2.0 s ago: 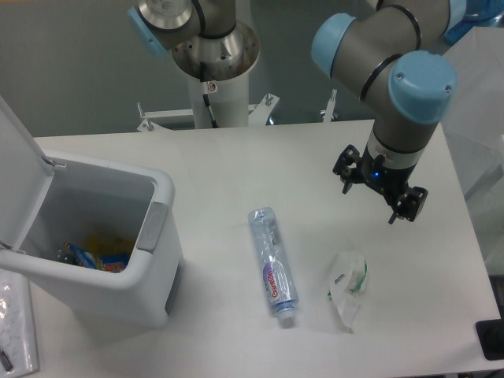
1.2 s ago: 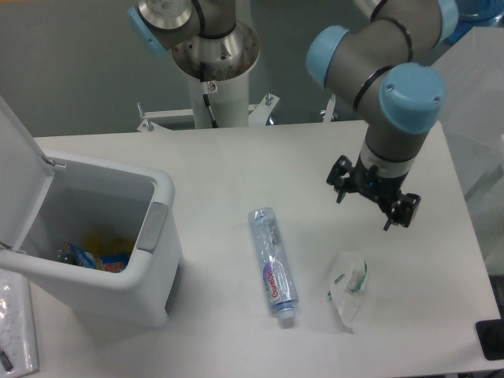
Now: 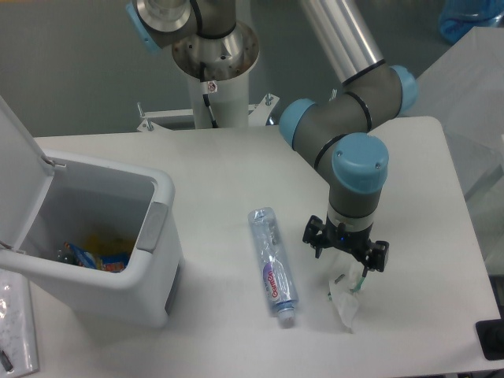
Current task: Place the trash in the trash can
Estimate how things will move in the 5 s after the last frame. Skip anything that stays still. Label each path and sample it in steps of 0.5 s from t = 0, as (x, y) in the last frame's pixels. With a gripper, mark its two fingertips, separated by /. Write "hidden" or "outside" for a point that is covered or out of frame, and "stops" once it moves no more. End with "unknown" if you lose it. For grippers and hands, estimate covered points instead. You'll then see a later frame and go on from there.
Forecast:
white plastic wrapper with green stripe: (348, 288) (345, 292) (337, 296) (330, 299) (335, 313) (299, 306) (218, 275) (141, 217) (118, 212) (116, 239) (128, 242)
gripper: (365, 274)/(321, 257) (350, 274)/(313, 258) (335, 270)/(328, 267) (331, 274)/(331, 274) (338, 291)/(338, 291) (302, 274)/(302, 274) (216, 236)/(216, 236) (146, 183)/(146, 183) (121, 185)/(109, 179) (133, 184)/(83, 157) (162, 199)/(106, 172)

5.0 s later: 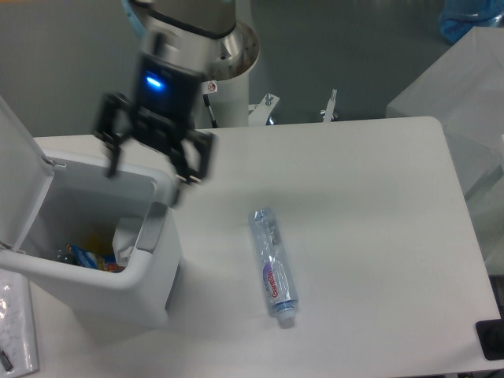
clear plastic water bottle: (272, 265) (272, 265) (272, 265) (272, 265) (272, 265) hidden hidden hidden hidden hidden (219, 282)
gripper: (162, 199)/(106, 172) (309, 291)/(251, 274) (322, 316)/(272, 306) (307, 311)/(260, 304) (304, 312)/(259, 306) (308, 317)/(265, 314) (296, 317)/(270, 316) (283, 317)/(283, 317) (285, 315)/(285, 315) (285, 342)/(285, 342) (234, 323)/(234, 323)

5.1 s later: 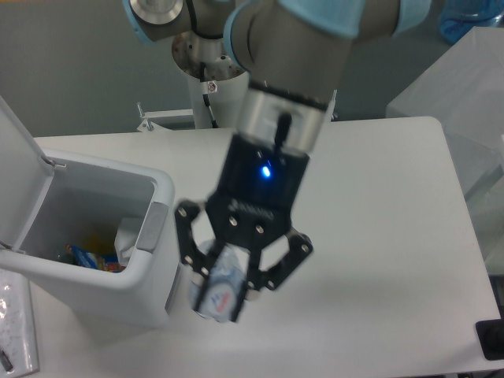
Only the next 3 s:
clear plastic water bottle: (219, 282) (143, 232) (84, 201) (89, 206) (129, 220) (140, 221) (140, 220)
gripper: (217, 311)/(217, 311) (134, 248)/(134, 248) (52, 198)/(52, 198) (42, 217)/(41, 217) (88, 256)/(43, 220) (183, 272)/(123, 232) (315, 268)/(253, 239)

